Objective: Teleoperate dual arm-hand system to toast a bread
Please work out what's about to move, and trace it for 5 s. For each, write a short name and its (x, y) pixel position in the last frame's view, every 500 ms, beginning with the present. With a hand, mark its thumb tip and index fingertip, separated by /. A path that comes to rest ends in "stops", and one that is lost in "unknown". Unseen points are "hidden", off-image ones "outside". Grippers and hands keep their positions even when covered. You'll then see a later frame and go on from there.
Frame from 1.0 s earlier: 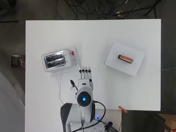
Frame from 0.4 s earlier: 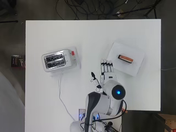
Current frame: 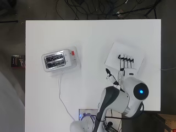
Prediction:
bread slice: (126, 59) hidden hidden hidden (126, 59) (126, 59) (116, 54) (68, 62) hidden hidden hidden
five-fingered robot hand: (106, 68)/(122, 54) (120, 63)/(127, 53) (121, 62)/(125, 54) (123, 62)/(127, 54) (125, 62)/(130, 56) (124, 60)/(126, 56) (116, 57)/(119, 53) (69, 65)/(70, 60) (54, 59)/(54, 54) (58, 55)/(57, 50) (55, 59)/(55, 52)

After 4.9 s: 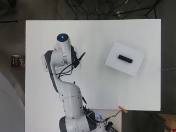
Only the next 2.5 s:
five-fingered robot hand: (54, 59)/(53, 54) (59, 58)/(64, 42) (75, 55)/(84, 42) (73, 53)/(82, 40) (73, 52)/(80, 41) (73, 53)/(81, 42)

